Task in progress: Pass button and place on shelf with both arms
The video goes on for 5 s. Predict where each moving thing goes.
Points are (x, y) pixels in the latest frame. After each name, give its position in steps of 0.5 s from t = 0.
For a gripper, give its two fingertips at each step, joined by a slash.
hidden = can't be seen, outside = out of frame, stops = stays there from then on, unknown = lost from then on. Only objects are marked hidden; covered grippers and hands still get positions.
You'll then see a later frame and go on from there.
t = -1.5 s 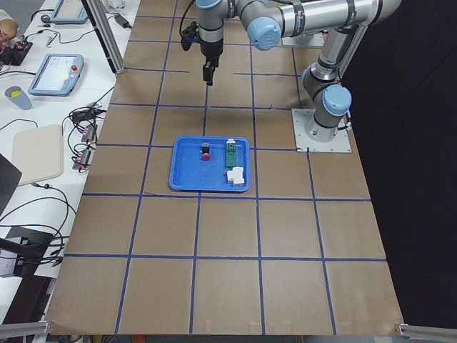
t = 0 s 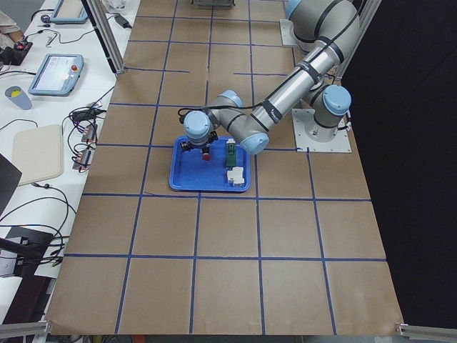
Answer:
robot's left gripper: (192, 149)/(211, 142) (193, 157)/(212, 154) (196, 157)/(215, 154) (197, 158)/(214, 156) (201, 156)/(210, 155) (197, 134)/(206, 133) (192, 89)/(201, 89) (201, 43)/(210, 43) (213, 5)/(221, 6) outside outside

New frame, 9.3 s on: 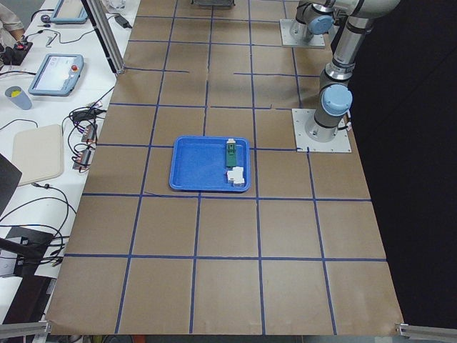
robot's left gripper: outside outside outside outside outside outside outside outside (212, 19)/(231, 14) (207, 36)/(226, 29) (207, 49)/(222, 40)

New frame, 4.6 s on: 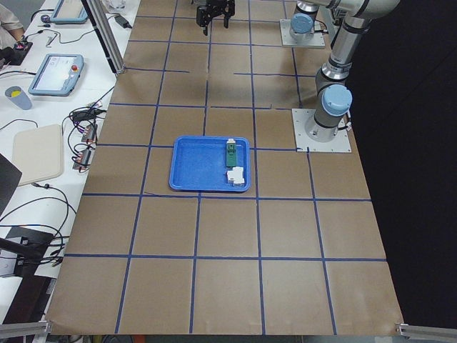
robot's left gripper: (206, 38)/(225, 31) (206, 51)/(222, 42) (206, 56)/(220, 47) (204, 55)/(219, 46) (200, 54)/(215, 45) (203, 54)/(212, 43) (207, 59)/(213, 47) stops

